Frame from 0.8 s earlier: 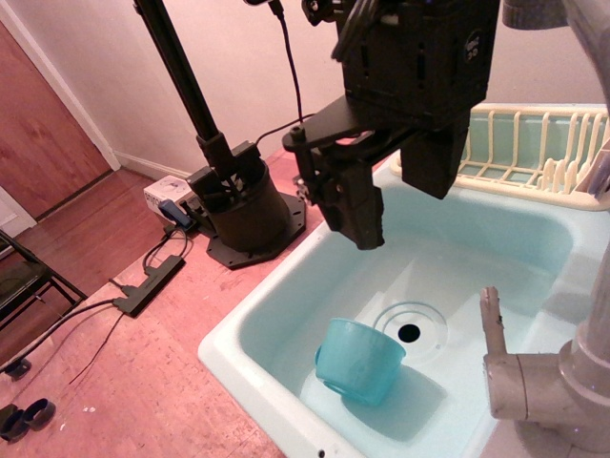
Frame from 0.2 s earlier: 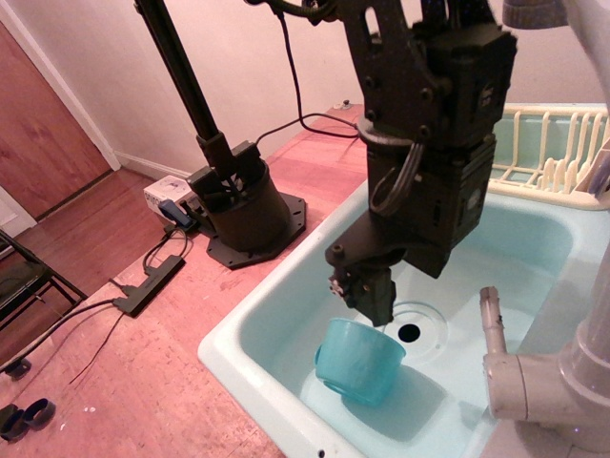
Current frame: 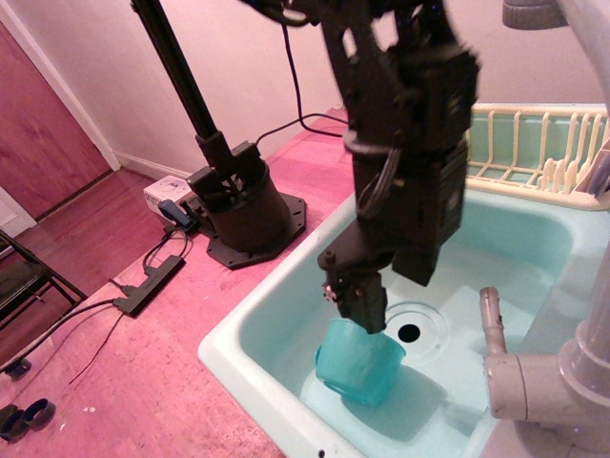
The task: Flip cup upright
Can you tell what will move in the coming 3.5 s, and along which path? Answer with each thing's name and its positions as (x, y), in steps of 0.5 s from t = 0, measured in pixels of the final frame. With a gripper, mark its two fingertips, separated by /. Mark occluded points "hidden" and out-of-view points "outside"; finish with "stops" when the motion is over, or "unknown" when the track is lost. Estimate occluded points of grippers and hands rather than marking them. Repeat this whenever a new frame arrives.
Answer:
teal plastic cup: (359, 362) (359, 362) (361, 373) (358, 354) (386, 269) (396, 323) (420, 344) (441, 355)
black robot gripper: (376, 330)/(421, 282) (361, 374)/(401, 321) (352, 427)/(392, 366) (341, 405)/(365, 370) (363, 316)/(384, 290) (374, 378)/(393, 354) (398, 397)/(432, 354) (419, 405)/(470, 341)

